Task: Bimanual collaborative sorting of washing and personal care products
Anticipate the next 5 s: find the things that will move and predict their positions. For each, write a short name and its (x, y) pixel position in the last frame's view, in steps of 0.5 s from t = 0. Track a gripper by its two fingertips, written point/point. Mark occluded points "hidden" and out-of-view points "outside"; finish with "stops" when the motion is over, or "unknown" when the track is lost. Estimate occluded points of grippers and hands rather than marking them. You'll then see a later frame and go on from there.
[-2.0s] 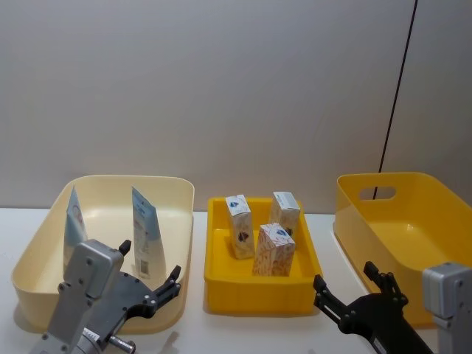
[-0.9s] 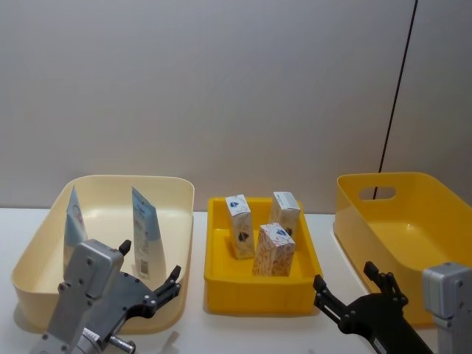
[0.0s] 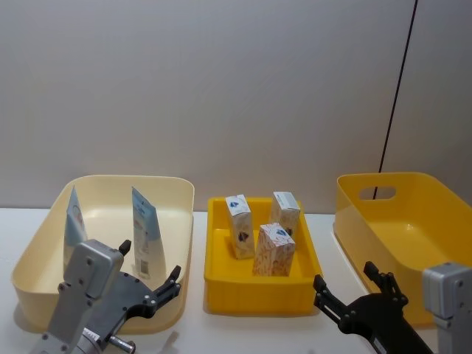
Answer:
blue and white tube: (148, 238) (148, 238) (148, 238) (148, 238) (148, 238) (149, 238) (150, 238) (152, 237) (163, 226) (180, 208) (197, 189)
robot's left gripper: (128, 241)/(176, 266) (125, 238)/(173, 261) (127, 234)/(174, 254) (127, 229)/(174, 247) (133, 223)/(178, 239) (131, 219)/(176, 233) (135, 218)/(172, 228) (145, 220)/(161, 225) (143, 213)/(155, 216) (150, 186)/(162, 191) (179, 166)/(191, 172)

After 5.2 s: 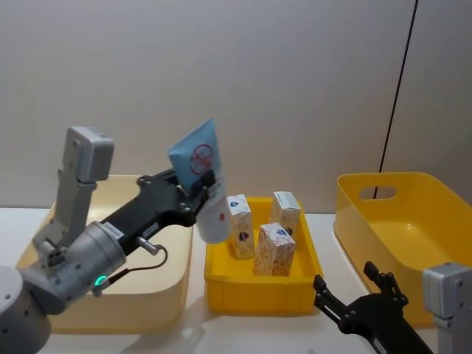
blue and white tube: (204, 182) (251, 192) (268, 198) (272, 200) (275, 202) stops
robot's left gripper: (199, 164)/(210, 171) (248, 174)/(259, 181) (266, 180)/(276, 187) (271, 182)/(281, 190) stops
robot's right gripper: (318, 279)/(367, 264) (318, 279)/(367, 264) (318, 279)/(367, 264) (318, 278)/(367, 264) (298, 269)/(344, 251) (266, 253)/(309, 230) (253, 239)/(296, 216) (251, 236)/(294, 213) (254, 244)/(297, 219) (254, 245)/(294, 221) (260, 241)/(288, 224)

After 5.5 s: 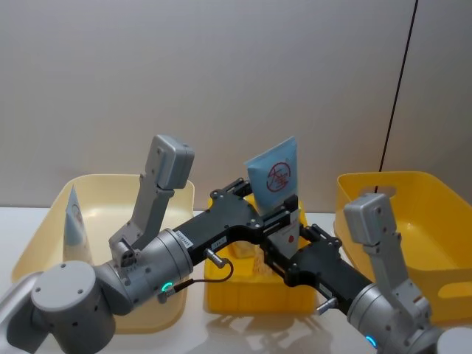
blue and white tube: (277, 201) (317, 189) (375, 174) (443, 158) (454, 167) (465, 175) (459, 209) (457, 236) (458, 243) stops
robot's left gripper: (266, 176)/(295, 197) (260, 173)/(300, 201) (260, 173)/(300, 201) (260, 173)/(300, 201) (260, 173)/(300, 201) (260, 173)/(300, 201) (260, 173)/(300, 201) (260, 173)/(300, 201) (260, 173)/(300, 201) (260, 173)/(300, 201) (255, 176)/(296, 204)
robot's right gripper: (264, 239)/(292, 223) (298, 229)/(327, 216) (358, 208)/(390, 199) (424, 189)/(460, 185) (451, 194)/outside (448, 206)/outside (439, 213)/outside (430, 215)/outside (430, 215)/outside (432, 200)/outside (442, 169)/outside

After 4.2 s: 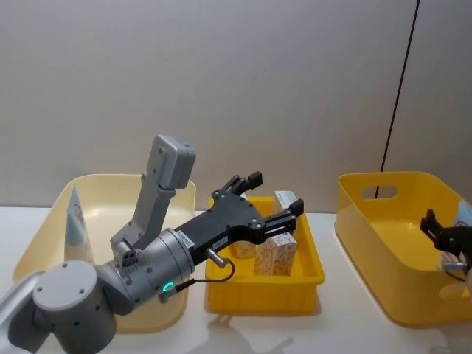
robot's left gripper: (260, 173)/(300, 201) (260, 173)/(300, 201) (242, 184)/(283, 212) (190, 212)/(233, 238) (142, 235)/(189, 260) (128, 241)/(176, 266) stops
robot's right gripper: (430, 213)/outside (435, 187)/outside (436, 173)/outside (380, 212)/(434, 207) (324, 270)/(373, 257) (318, 278)/(367, 264) (318, 278)/(367, 264) (318, 279)/(367, 264) (317, 278)/(366, 264) (307, 268)/(354, 254) (285, 249)/(329, 235)

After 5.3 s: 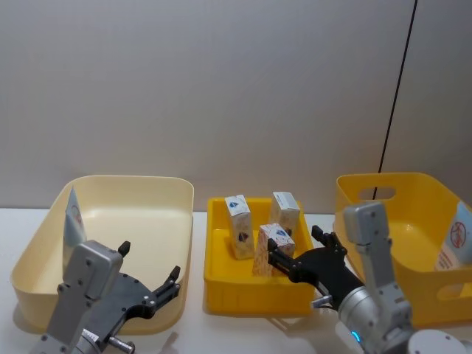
pink patterned soap box: (274, 255) (274, 255) (273, 253) (273, 248) (281, 237) (321, 201) (371, 181) (423, 187) (439, 200) (431, 217) (409, 246)
robot's right gripper: (272, 242)/(314, 228) (258, 242)/(299, 228) (254, 242)/(288, 231) (260, 239)/(278, 234) (265, 222)/(281, 217) (293, 181)/(311, 177) (371, 156)/(392, 153) (423, 168)/(446, 166) (440, 178)/(464, 176) (423, 194)/(445, 192) (405, 201)/(444, 198)

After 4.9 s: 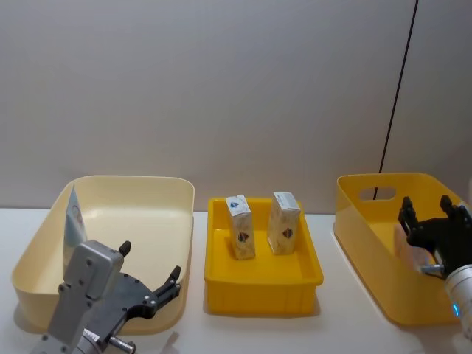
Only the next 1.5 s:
pink patterned soap box: (413, 246) (395, 246) stops
robot's right gripper: (409, 200)/(443, 197) (396, 203)/(449, 199) (386, 192)/(438, 186) (364, 217)/(415, 208)

